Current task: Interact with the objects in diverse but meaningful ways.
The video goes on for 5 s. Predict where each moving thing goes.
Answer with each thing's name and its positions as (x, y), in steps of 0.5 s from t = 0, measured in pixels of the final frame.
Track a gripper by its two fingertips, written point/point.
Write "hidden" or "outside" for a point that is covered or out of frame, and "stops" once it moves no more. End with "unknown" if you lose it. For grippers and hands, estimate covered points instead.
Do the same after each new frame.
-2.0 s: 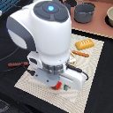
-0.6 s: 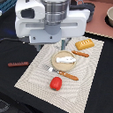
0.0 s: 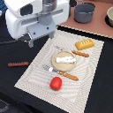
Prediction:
brown toy sausage: (18, 64) (18, 64) (18, 64) (18, 64) (18, 64) (18, 64) (18, 64) (18, 64) (18, 66) (18, 65) (23, 55)
gripper: (32, 41)/(50, 34) (27, 40)/(39, 29) (24, 43)/(31, 30) (18, 52)/(22, 38) (18, 58)/(17, 44) (19, 62)/(16, 49) (16, 67)/(15, 54) (16, 70)/(15, 57) (15, 67)/(14, 62) (14, 66)/(14, 63) (20, 55)/(20, 53)

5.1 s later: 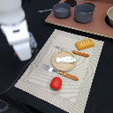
brown toy sausage: (24, 53) (39, 37) (51, 26) (59, 23) (63, 24) (61, 29) (61, 32) (61, 35) (61, 38) (62, 38) (63, 38)
gripper: (22, 51)/(21, 49) (38, 32)/(36, 30) (52, 24)/(50, 22) (61, 20)/(59, 19) (63, 22)/(61, 21) (62, 27)/(59, 26) (61, 31)/(58, 30) (61, 33)/(59, 32) (61, 37)/(59, 35) (62, 37)/(58, 35) (67, 34)/(56, 29)

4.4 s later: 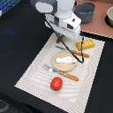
gripper: (61, 37)/(59, 36) (67, 35)/(57, 31) (67, 26)/(54, 22) (68, 20)/(56, 15) (67, 19)/(62, 11) (65, 25)/(66, 16) (62, 39)/(65, 28) (63, 50)/(67, 37) (67, 57)/(70, 44) (66, 62)/(70, 49) (64, 65)/(68, 52)

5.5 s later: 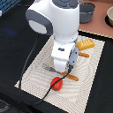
white toy fish: hidden hidden hidden hidden hidden (47, 62) (42, 67) (37, 75) (37, 78) (37, 78) (37, 79)
gripper: (63, 65)/(67, 52) (64, 62)/(65, 58) (65, 61)/(67, 56) (66, 55)/(68, 50) (59, 55)/(61, 50) (49, 59)/(52, 54) (38, 67)/(41, 62) (34, 76)/(38, 70) (34, 79)/(37, 74) (30, 83)/(38, 72) (34, 76)/(45, 61)

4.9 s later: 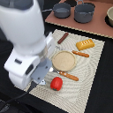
gripper: (32, 79)/(43, 64) (50, 61)/(59, 46) (66, 49)/(71, 35) (76, 41)/(78, 28) (84, 36)/(84, 24) (92, 38)/(91, 26) (93, 43)/(91, 31) (92, 43)/(89, 32) (89, 46)/(85, 36) (87, 49)/(83, 38) (86, 48)/(82, 39)

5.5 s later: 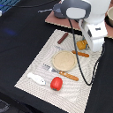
yellow toy bread loaf: (86, 44) (91, 32) (88, 36) (82, 44) (77, 50) (74, 52) (69, 55) (67, 57) (65, 59) (64, 60) (64, 61)
gripper: (87, 45)/(84, 38) (93, 33)/(89, 27) (91, 37)/(87, 30) (84, 47)/(82, 39) (78, 53)/(76, 44) (74, 55)/(73, 46) (69, 57)/(68, 49) (65, 60)/(64, 52) (64, 62)/(64, 53) (64, 62)/(64, 53) (64, 64)/(64, 51)

